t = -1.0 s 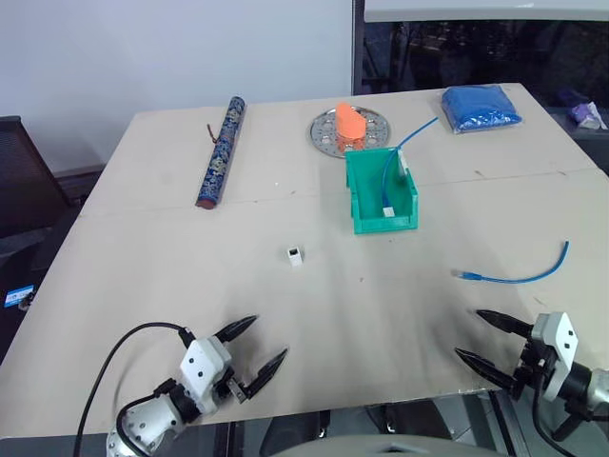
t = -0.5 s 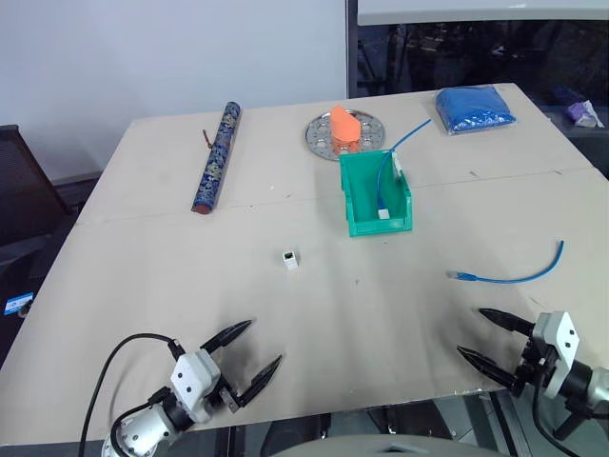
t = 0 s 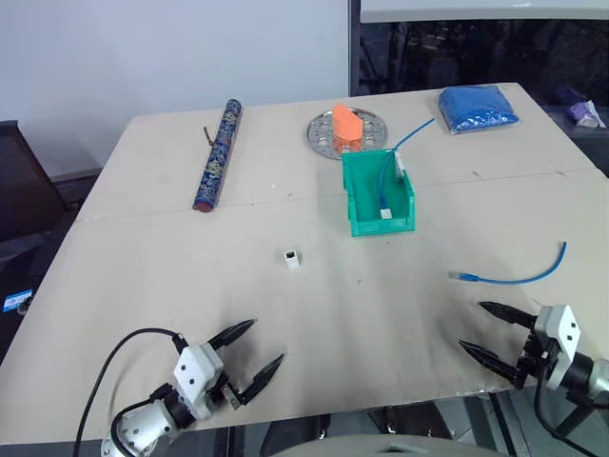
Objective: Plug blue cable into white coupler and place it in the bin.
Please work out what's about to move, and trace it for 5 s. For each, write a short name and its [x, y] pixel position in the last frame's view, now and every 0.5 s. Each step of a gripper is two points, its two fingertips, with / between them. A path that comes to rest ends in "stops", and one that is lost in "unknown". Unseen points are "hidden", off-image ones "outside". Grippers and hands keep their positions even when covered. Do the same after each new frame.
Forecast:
blue network cable: [517, 279] [529, 282] [529, 282] [456, 277] [425, 275] [424, 275] [431, 263] [443, 232] [453, 206] [467, 193] [481, 180]
white coupler: [292, 259] [299, 251] [299, 251] hidden hidden [297, 250] hidden hidden hidden hidden [304, 248]
left gripper: [257, 319]/[285, 353] [311, 268]/[326, 324] [322, 258]/[337, 309] [331, 259]/[344, 307] [349, 264]/[359, 309] [368, 269]/[375, 306] [378, 265]/[382, 289] [394, 250]/[397, 263] [406, 238]/[409, 241] [336, 239]/[358, 250] [266, 240]/[306, 259]
right gripper: [478, 303]/[459, 340] [490, 248]/[475, 288] [475, 277]/[473, 285] [405, 276]/[404, 284] [404, 268]/[399, 294] [445, 264]/[431, 303] [444, 260]/[429, 292] [428, 244]/[418, 263] [414, 230]/[410, 237] [423, 217]/[420, 223] [433, 204]/[429, 208]

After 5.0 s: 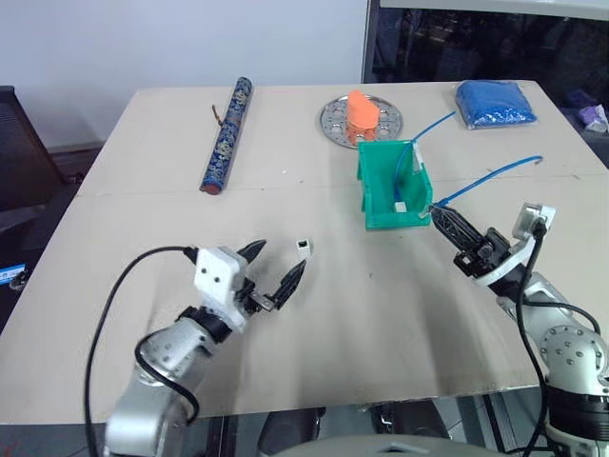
blue network cable: [481, 180] [487, 173] [484, 177] [427, 161] [404, 155] [390, 179] [383, 185] [385, 202] [388, 203] [408, 124] [407, 142]
white coupler: [304, 248] [301, 249] [303, 249] [350, 254] [365, 261] [361, 273] [362, 286] [370, 294] [371, 290] [381, 202] [383, 196]
left gripper: [266, 240]/[306, 259] [284, 245]/[326, 254] [296, 247]/[312, 248] [354, 251]/[362, 261] [372, 256]/[377, 273] [367, 270]/[370, 288] [367, 282]/[369, 301] [375, 290]/[376, 310] [376, 285]/[376, 305] [344, 204]/[365, 240] [323, 180]/[357, 206]
right gripper: [433, 204]/[429, 208] [437, 199]/[433, 203] [435, 203]/[431, 208] [388, 217]/[385, 225] [366, 228]/[364, 238] [363, 254]/[363, 267] [359, 264]/[360, 276] [367, 276]/[368, 289] [366, 272]/[368, 284] [383, 182]/[381, 189] [415, 132]/[397, 148]

